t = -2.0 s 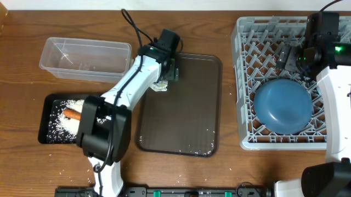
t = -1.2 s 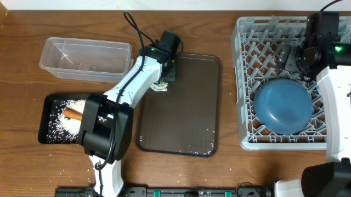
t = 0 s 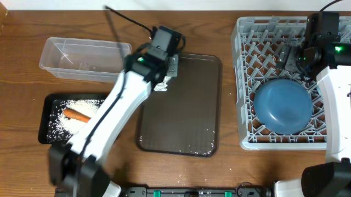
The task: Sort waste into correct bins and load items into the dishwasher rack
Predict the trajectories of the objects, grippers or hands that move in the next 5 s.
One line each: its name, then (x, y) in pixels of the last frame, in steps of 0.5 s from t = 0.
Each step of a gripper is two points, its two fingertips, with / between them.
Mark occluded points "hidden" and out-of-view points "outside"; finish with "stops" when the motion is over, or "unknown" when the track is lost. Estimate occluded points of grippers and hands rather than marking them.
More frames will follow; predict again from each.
yellow snack wrapper: hidden (147, 42) (94, 47) hidden (101, 62) stops
crumpled white napkin: (155, 81) (155, 81) (155, 81) (155, 81) (155, 81) (155, 81) (155, 81) (156, 82) (159, 83) (158, 70) (121, 46)
crumpled white napkin: (168, 69) (168, 69) (168, 69) (168, 69) (168, 69) (168, 69) (168, 69) (169, 69) (170, 70) (179, 68) (185, 66)
robot's left gripper: (162, 59)/(163, 59) (126, 42)/(127, 41) (87, 52)/(105, 39) (119, 62)/(140, 53) (140, 82)/(158, 74) (147, 85)/(163, 76) (150, 85)/(165, 77) (150, 90)/(165, 82) (157, 87)/(158, 86) (162, 77)/(162, 77) (123, 52)/(124, 52)

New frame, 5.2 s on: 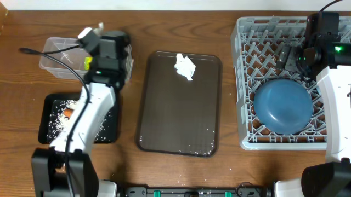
crumpled white napkin: (98, 36) (93, 45) (88, 54) (84, 63) stops
crumpled white napkin: (185, 66) (185, 66) (185, 66) (185, 66) (184, 64) (174, 47) hidden hidden hidden (96, 55) (96, 55)
robot's left gripper: (97, 52)/(105, 44) (116, 55)/(131, 41) (159, 60)/(178, 52) (176, 68)/(196, 69) (182, 71)/(187, 72) (183, 65)/(183, 65) (119, 40)/(120, 40) (77, 60)/(94, 46) (90, 79)/(109, 66) (95, 133)/(114, 115) (95, 143)/(115, 123)

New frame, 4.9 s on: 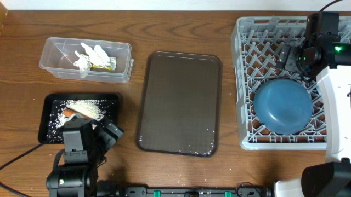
robot's left gripper: (95, 142)/(115, 121) (96, 134)/(122, 122) (109, 113)/(135, 114) (107, 110)/(134, 112) (97, 112)/(126, 112) stops
robot's right gripper: (284, 61)/(316, 70) (284, 61)/(316, 70) (284, 61)/(316, 70) (284, 61)/(316, 70) (284, 61)/(316, 70) (284, 61)/(316, 70) (284, 61)/(316, 70) (284, 62)/(316, 70) (295, 51)/(331, 61) (271, 90)/(302, 94) (258, 106)/(286, 106)

